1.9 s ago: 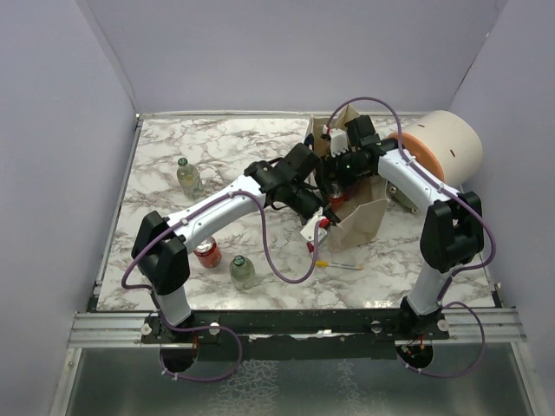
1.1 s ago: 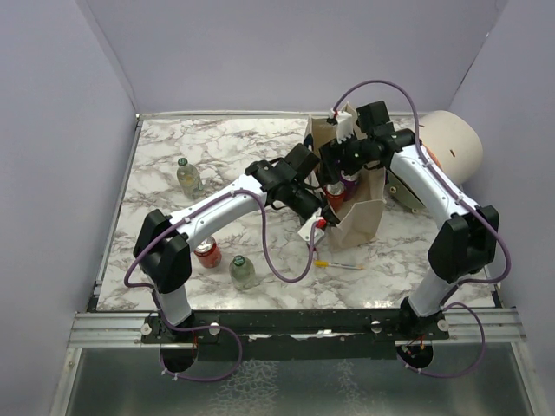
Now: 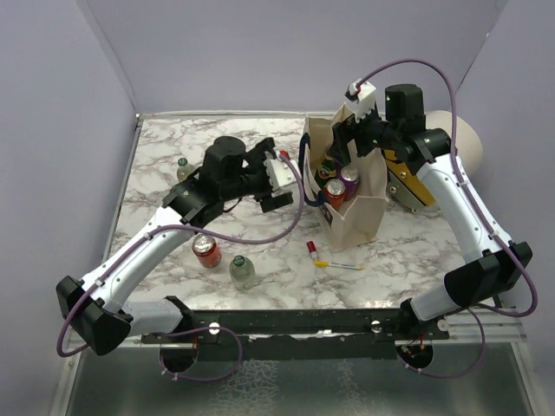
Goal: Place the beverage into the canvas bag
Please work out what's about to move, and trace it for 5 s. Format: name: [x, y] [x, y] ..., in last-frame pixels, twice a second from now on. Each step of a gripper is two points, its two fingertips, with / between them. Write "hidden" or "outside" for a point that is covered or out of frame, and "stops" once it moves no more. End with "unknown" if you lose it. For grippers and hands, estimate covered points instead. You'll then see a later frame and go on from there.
clear glass bottle with green cap: [242, 271] [242, 271] [242, 271] [242, 271] [247, 262] [274, 193] [297, 158] [320, 152] [342, 156] [357, 167] [362, 181]
robot's left gripper: [282, 158]/[293, 193] [245, 214]/[255, 247] [238, 247]/[242, 274] [243, 255]/[244, 272] [249, 252]/[249, 261] [277, 174]/[280, 184] [298, 125]/[302, 135] [336, 126]/[341, 135] [347, 132]/[352, 140] [365, 141]/[369, 149] [371, 157]/[375, 165]
robot's right gripper: [328, 152]/[350, 134] [330, 158]/[353, 140] [332, 162]/[355, 143] [335, 166]/[357, 146] [336, 167]/[358, 148] [346, 162]/[371, 143] [363, 166]/[389, 153] [367, 184]/[392, 171] [370, 200]/[394, 184] [373, 210]/[396, 193] [372, 211]/[395, 194]

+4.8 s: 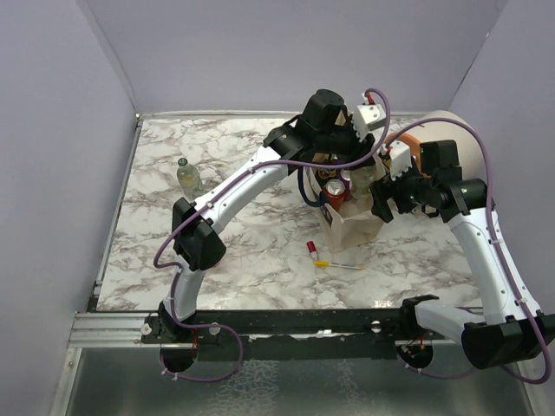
clear glass bottle with green cap: [362, 177] [362, 188] [360, 195] [357, 199] [357, 200] [356, 201] [356, 202] [356, 202] [355, 200] stops
robot's left gripper: [371, 153]/[375, 161] [370, 170]/[372, 177] [368, 174]/[370, 182] [364, 181]/[366, 189] [362, 186]/[363, 193] [361, 185]/[363, 193] [366, 178]/[370, 191] [366, 168]/[373, 190] [354, 138]/[365, 164] [305, 113]/[323, 147] [206, 137]/[235, 158]
robot's right gripper: [373, 210]/[395, 193] [374, 211]/[394, 197] [378, 208]/[389, 200] [379, 207]/[388, 201] [382, 205]/[387, 202] [382, 205]/[388, 202] [381, 205]/[388, 201] [381, 205]/[388, 201] [379, 200]/[386, 196] [375, 195]/[383, 189] [366, 185]/[376, 179]

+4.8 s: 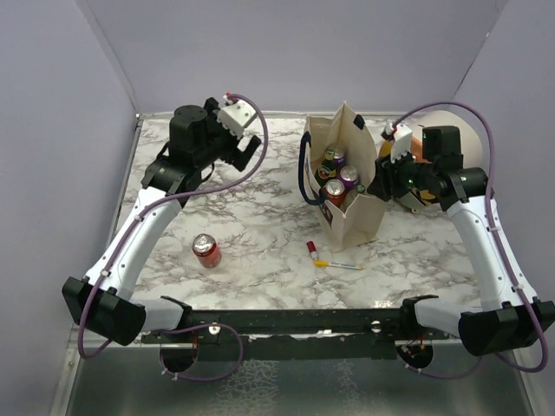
red cola can: [206, 250] [206, 250] [206, 250] [206, 250] [208, 247] [226, 198] [255, 164] [295, 151] [335, 137] [348, 156] [346, 180]
robot's left gripper: [228, 122]/[255, 146] [198, 176]/[224, 200] [197, 229]/[216, 254] [197, 236]/[216, 259] [201, 239]/[214, 255] [209, 204]/[223, 220] [231, 124]/[248, 140] [275, 96]/[290, 112] [322, 119]/[334, 135] [338, 144]/[346, 162] [336, 168]/[340, 186]
robot's right gripper: [369, 189]/[379, 183] [365, 184]/[376, 178] [365, 184]/[375, 178] [366, 185]/[376, 178] [366, 188]/[377, 181] [366, 186]/[378, 178] [366, 175]/[379, 159] [352, 198]/[359, 180] [356, 217]/[360, 204] [362, 233]/[365, 221] [365, 235]/[367, 224]

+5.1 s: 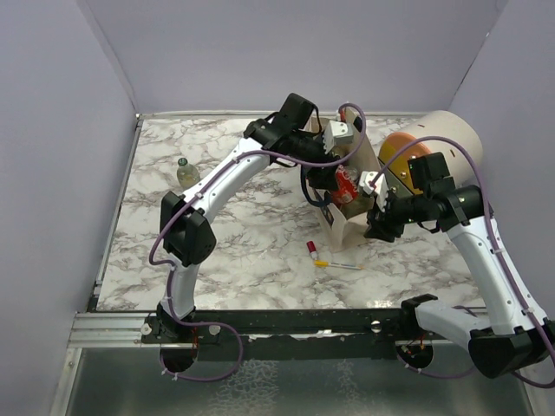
red cola can: [345, 185] [343, 195] [344, 201] [344, 204] [344, 206] hidden hidden hidden hidden hidden hidden
robot's left gripper: [336, 169]/[339, 187] [336, 179]/[335, 199] [341, 186]/[338, 206] [340, 191]/[340, 210] [340, 194]/[340, 212] [340, 199]/[340, 218] [343, 205]/[341, 224] [344, 212]/[340, 231] [344, 215]/[340, 233] stops
robot's right gripper: [364, 235]/[367, 224] [361, 226]/[365, 216] [361, 228]/[365, 218] [359, 229]/[364, 217] [361, 220]/[362, 219] [362, 219]/[363, 218] [363, 220]/[364, 218] [364, 222]/[365, 221] stops

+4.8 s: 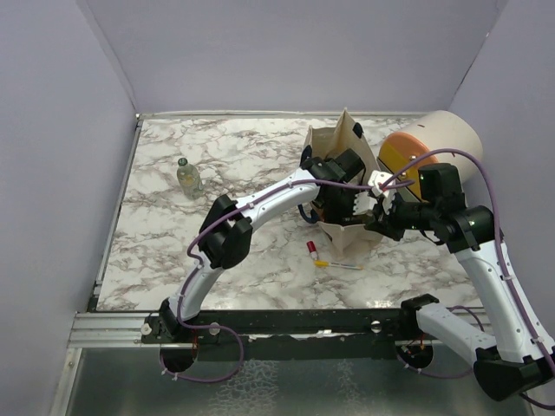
robot's left gripper: [344, 216]/[341, 236] [344, 214]/[340, 237] [344, 211]/[341, 236] [341, 203]/[339, 229] [340, 196]/[339, 221] [342, 188]/[340, 213] [345, 194]/[344, 218] [350, 190]/[354, 213] [344, 167]/[350, 191] [309, 122]/[322, 147] [193, 115]/[220, 131]
robot's right gripper: [366, 225]/[366, 224] [366, 225]/[366, 224] [366, 225]/[366, 223] [365, 224]/[366, 223] [366, 222]/[366, 221] [364, 221]/[365, 220] [362, 224]/[362, 222] [361, 227]/[361, 225] [361, 227]/[362, 226] [359, 225]/[360, 221] [355, 217]/[359, 205]

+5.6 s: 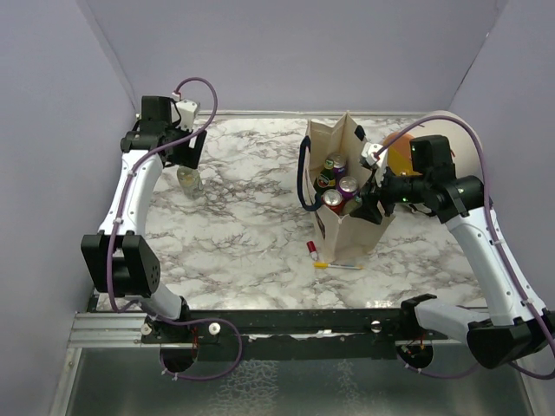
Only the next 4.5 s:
clear glass bottle with green cap: [189, 178] [189, 178] [189, 178] [193, 176] [225, 153] [276, 141] [310, 153] [332, 167] [354, 182] [364, 192]
robot's left gripper: [169, 152]/[196, 160] [177, 163]/[195, 168] [181, 165]/[192, 167] [185, 165]/[193, 167] [210, 138]/[218, 142] [269, 109]/[276, 116] [338, 122]/[343, 130] [355, 132]/[360, 140] [367, 156]/[371, 163] [374, 173]/[378, 180]
robot's right gripper: [351, 212]/[358, 194] [350, 210]/[357, 192] [350, 210]/[358, 192] [350, 210]/[358, 192] [351, 204]/[362, 182] [365, 201]/[377, 181] [366, 223]/[374, 204] [367, 224]/[372, 213] [372, 221]/[373, 220] [372, 222]/[372, 220]

